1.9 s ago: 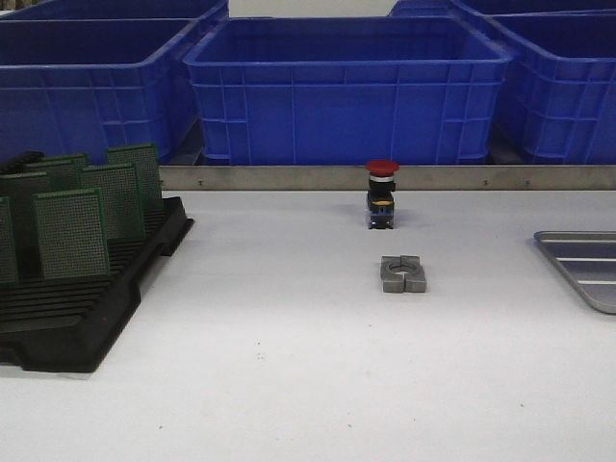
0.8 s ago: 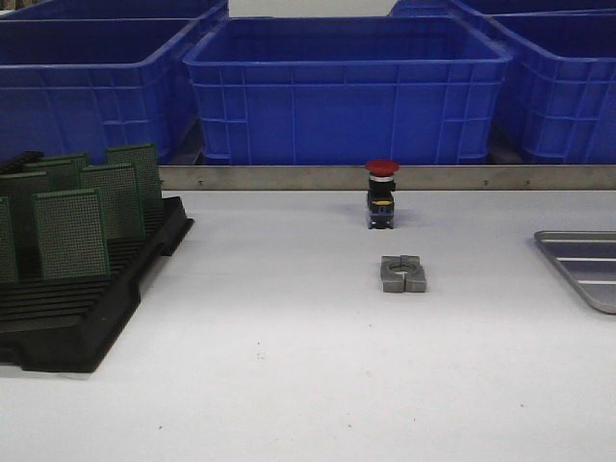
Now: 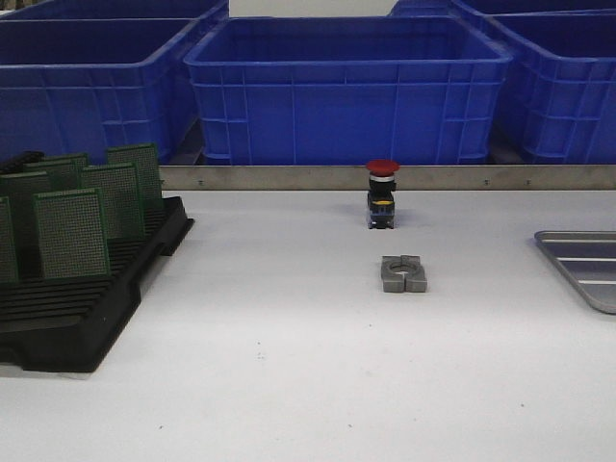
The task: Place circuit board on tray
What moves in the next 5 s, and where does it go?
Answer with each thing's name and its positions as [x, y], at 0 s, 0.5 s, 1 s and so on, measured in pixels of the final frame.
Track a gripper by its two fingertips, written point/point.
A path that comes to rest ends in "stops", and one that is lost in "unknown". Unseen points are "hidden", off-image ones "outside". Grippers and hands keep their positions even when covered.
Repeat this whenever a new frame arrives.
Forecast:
green perforated circuit board: [72, 234] [72, 234] [72, 234] [72, 234] [72, 234] [72, 234] [73, 233] [83, 210] [108, 154] [211, 105] [315, 57]
robot's left gripper: outside outside outside [0, 115]/outside [55, 172]/[39, 201] [74, 205]/[61, 235] [81, 231]/[68, 260] [68, 248]/[67, 251] [91, 163]/[91, 164] [194, 25]/[194, 25] [376, 13]/[376, 14]

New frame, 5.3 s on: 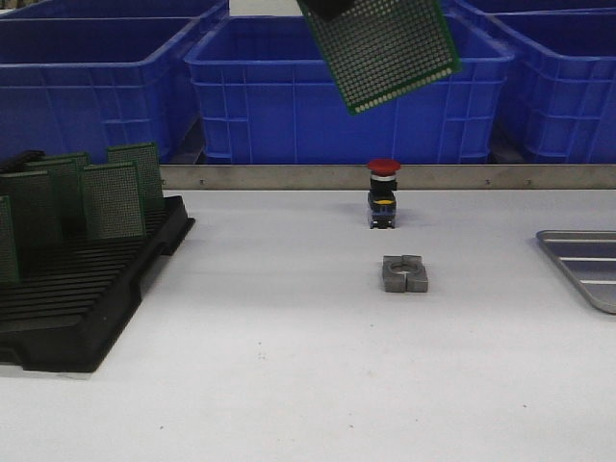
green perforated circuit board: [377, 28] [377, 28] [378, 27] [380, 26] [381, 25] [381, 25] [379, 26] [413, 46] [470, 79] [602, 124] [612, 197]
robot's left gripper: [381, 11]/[381, 11] [382, 10]/[382, 11] [383, 10]/[383, 10] [383, 10]/[383, 10] [386, 7]/[386, 8] [387, 7]/[387, 8] [387, 6]/[387, 7] outside/[387, 19] stops
robot's right gripper: outside outside outside outside outside [370, 17]/[395, 24] [355, 65]/[356, 65] [363, 63]/[363, 63] [451, 119]/[452, 119] outside [614, 216]/[614, 216]

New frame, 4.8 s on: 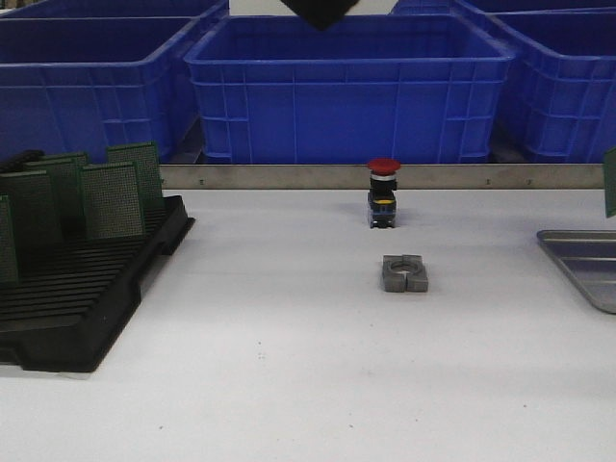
green perforated circuit board: [614, 176] [606, 227] [589, 253] [590, 259] [591, 266] stops
green perforated circuit board: [112, 201] [112, 201] [112, 201] [112, 201] [112, 201] [112, 201] [112, 201] [112, 201] [124, 143] [140, 71] [227, 26]
robot's left gripper: outside/[387, 22] outside/[387, 22] outside/[387, 22] outside/[387, 22] outside/[281, 27] [94, 83]/[79, 116] [94, 142]/[83, 176] [111, 181]/[100, 215] [109, 192]/[106, 202] [115, 123]/[115, 124] outside
robot's right gripper: outside [608, 252]/[609, 253] [603, 264]/[614, 272] [607, 256]/outside [612, 226]/outside stops

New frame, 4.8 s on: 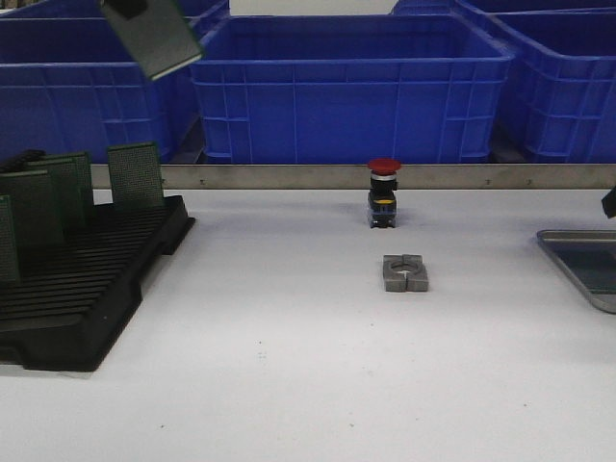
green perforated circuit board: [149, 28] [345, 24] [361, 82] [364, 89] [368, 86] [371, 84] [369, 87] [442, 105] [585, 120] [602, 185] [614, 240]
robot's left gripper: [144, 11]/[144, 11] outside [375, 75]/[375, 75] [376, 74]/[377, 74] [382, 70]/[382, 71] [383, 70]/[383, 70] [382, 69]/[383, 70] [377, 59]/[393, 80] stops
robot's right gripper: [609, 226]/outside [608, 226]/outside [555, 158]/[585, 189] [478, 33]/[487, 48] [396, 39]/[399, 46] [366, 122]/[371, 124] [363, 136]/[363, 136] [385, 143]/[385, 143] [588, 152]/[589, 152] outside outside

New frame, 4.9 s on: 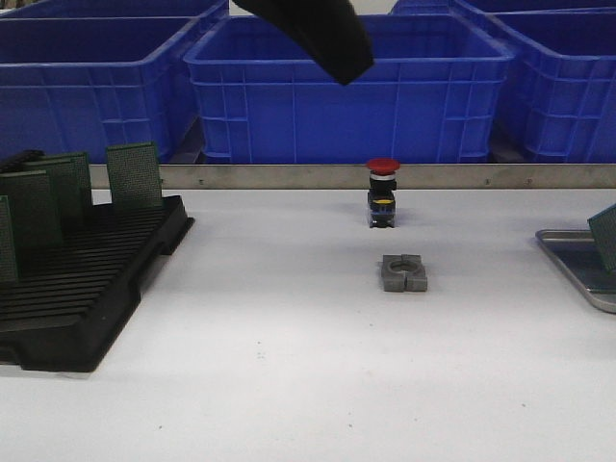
green perforated circuit board: [614, 237] [611, 252] [606, 268] [604, 274] stops
robot's left gripper: [377, 58]/[394, 80] [377, 58]/[394, 80] [377, 58]/[394, 80] [377, 59]/[395, 79] outside outside outside stops
robot's right gripper: outside outside outside outside [590, 82]/outside outside outside outside stops

